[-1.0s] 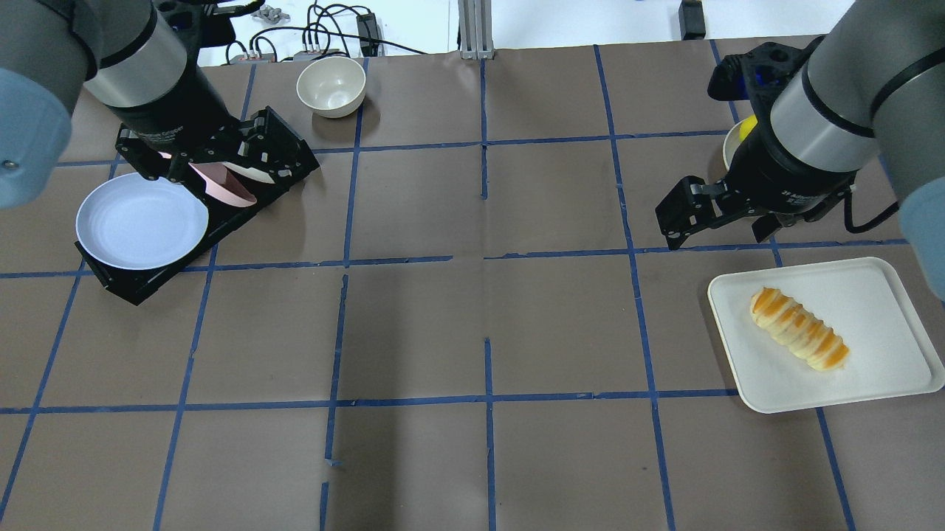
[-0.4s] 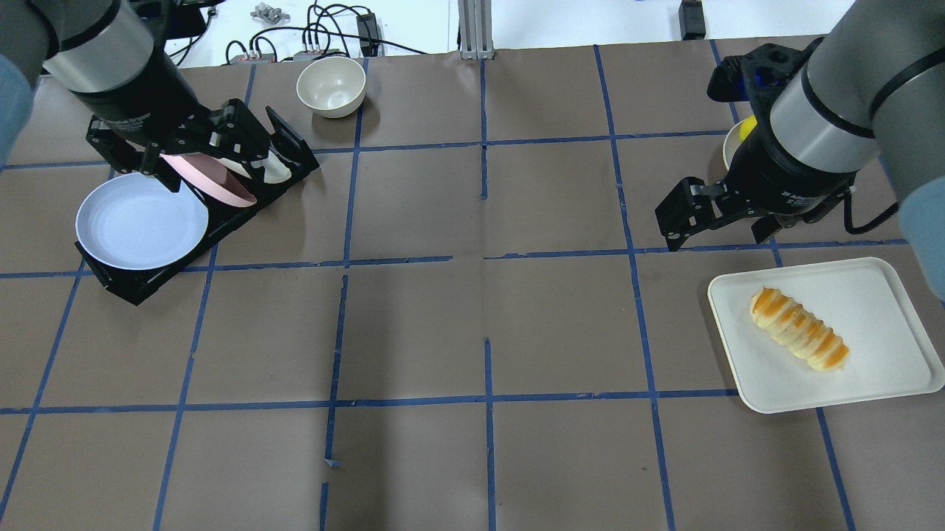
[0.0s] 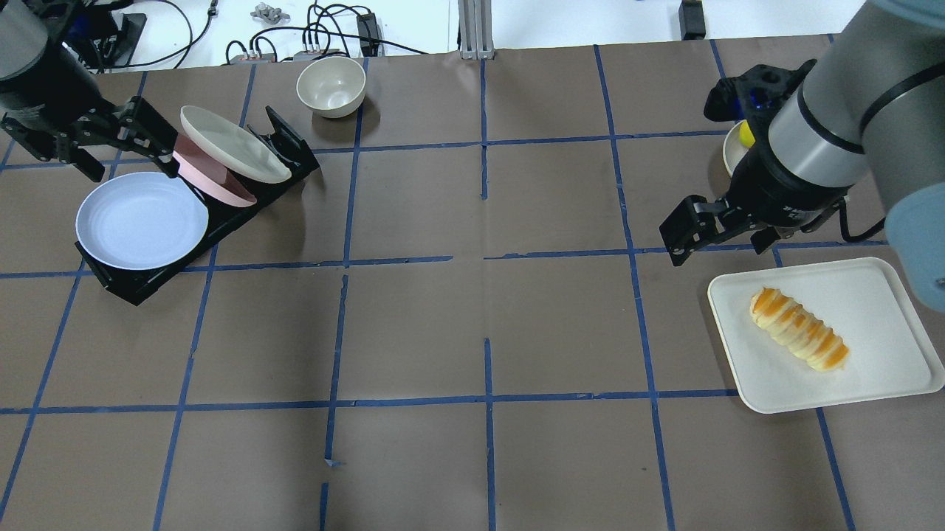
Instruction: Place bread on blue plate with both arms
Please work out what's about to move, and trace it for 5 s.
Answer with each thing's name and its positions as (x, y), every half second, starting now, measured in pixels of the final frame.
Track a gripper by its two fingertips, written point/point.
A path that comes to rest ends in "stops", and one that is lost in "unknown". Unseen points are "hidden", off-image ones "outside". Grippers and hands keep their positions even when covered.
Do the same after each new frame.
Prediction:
blue plate: (142, 221) (142, 221) (142, 221) (142, 221) (142, 221) (140, 219) (136, 213) (123, 212) (76, 226) (91, 232) (229, 241)
golden bread roll: (799, 327) (799, 327) (799, 327) (799, 327) (798, 329) (806, 324) (828, 307) (794, 290) (738, 301) (721, 301) (719, 297)
robot's left gripper: (105, 176)/(175, 172) (46, 176)/(102, 176) (31, 176)/(75, 177) (64, 190)/(100, 188) (89, 213)/(118, 206) (103, 216)/(117, 212) (97, 203)/(100, 202) (80, 200)/(84, 199) (33, 212)/(37, 211) (42, 213)/(46, 212) (177, 221)/(183, 220)
robot's right gripper: (677, 257)/(753, 247) (732, 296)/(790, 274) (770, 303)/(812, 272) (777, 321)/(815, 293) (770, 334)/(807, 308) (780, 329)/(796, 319) (810, 304)/(820, 300) (773, 278)/(784, 276) (717, 287)/(729, 285) (700, 287)/(714, 285) (698, 283)/(712, 281)

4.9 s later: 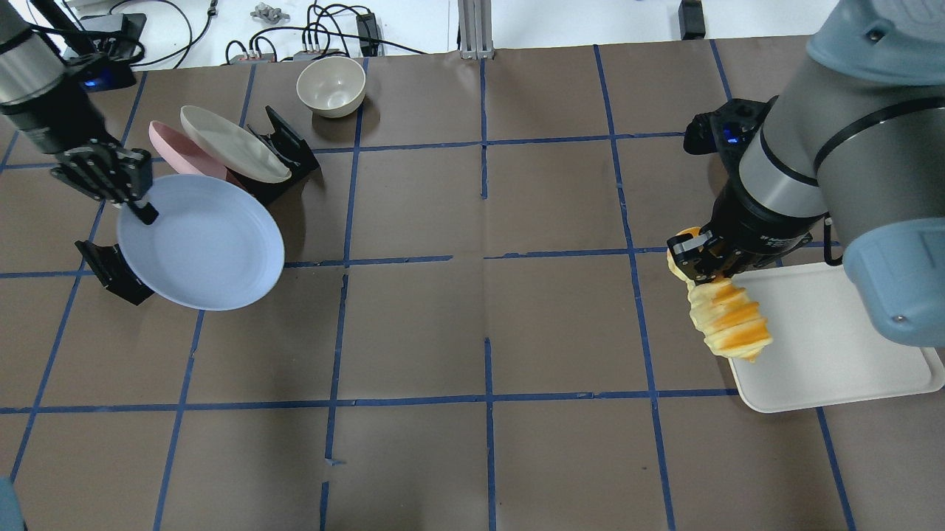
blue plate: (201, 242) (361, 238) (410, 243) (459, 248) (497, 254) (501, 261) stops
golden bread roll: (719, 296) (715, 299) (703, 296) (691, 293) (663, 280) (581, 239) (511, 244) (505, 254) stops
robot's left gripper: (149, 220)/(155, 219) (319, 221)/(325, 221) (415, 221)/(419, 220) (451, 234)/(456, 233) (449, 243)/(458, 241) (396, 229)/(442, 220) (317, 214)/(374, 207) (271, 201)/(337, 196) (230, 179)/(303, 177) (217, 178)/(292, 176) (197, 178)/(273, 172)
robot's right gripper: (699, 283)/(713, 281) (696, 286)/(711, 284) (694, 289)/(710, 287) (689, 305)/(705, 303) (651, 262)/(667, 259) (562, 215)/(576, 213) (494, 227)/(509, 224) (478, 242)/(522, 232) (492, 213)/(546, 201) (587, 211)/(650, 200) (645, 216)/(721, 207)

